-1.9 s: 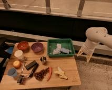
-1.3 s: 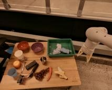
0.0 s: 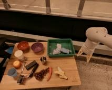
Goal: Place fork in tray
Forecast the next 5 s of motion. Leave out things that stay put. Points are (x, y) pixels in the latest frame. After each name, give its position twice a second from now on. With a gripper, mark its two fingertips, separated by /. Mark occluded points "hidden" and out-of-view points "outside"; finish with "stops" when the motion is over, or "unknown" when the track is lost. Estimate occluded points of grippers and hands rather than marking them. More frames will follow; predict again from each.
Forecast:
robot's right gripper: (79, 55)/(89, 62) (79, 55)/(89, 62) (71, 54)/(82, 59) (60, 53)/(70, 57) (61, 53)/(71, 57) (53, 49)/(63, 52) (45, 47)/(56, 50) (44, 47)/(54, 50) (35, 48)/(45, 50) (32, 49)/(42, 52) (31, 50)/(41, 52)

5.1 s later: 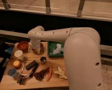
robot's right gripper: (30, 50)/(40, 52) (26, 54)/(36, 55) (25, 56)/(35, 57) (24, 56)/(34, 57) (22, 56)/(32, 57) (19, 57)/(29, 58) (18, 58)/(28, 57) (22, 58)/(31, 57) (22, 58)/(31, 58) stops

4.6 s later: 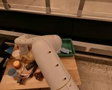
metal fork: (24, 66) (24, 66) (24, 66) (24, 66) (23, 66) (21, 66) (22, 65) (26, 58) (31, 51) (32, 49) (33, 46)
robot's right gripper: (21, 58)/(31, 58) (22, 59)/(31, 58) (23, 59)/(32, 58) (22, 58)/(31, 58) (24, 58)/(29, 58) (24, 59)/(27, 59) (24, 59)/(27, 59) (29, 52)/(32, 52) (33, 46)/(36, 46) (33, 46)/(36, 46) (34, 43)/(37, 43)

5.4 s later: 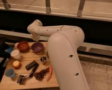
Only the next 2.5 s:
metal fork: (34, 44) (39, 40) (45, 39) (49, 38) (54, 36) (58, 34)
robot's right gripper: (36, 40)/(39, 40) (41, 35)/(44, 36) (48, 35)/(50, 37) (50, 36)/(53, 38) (54, 35)/(57, 36) (61, 30)/(63, 32)

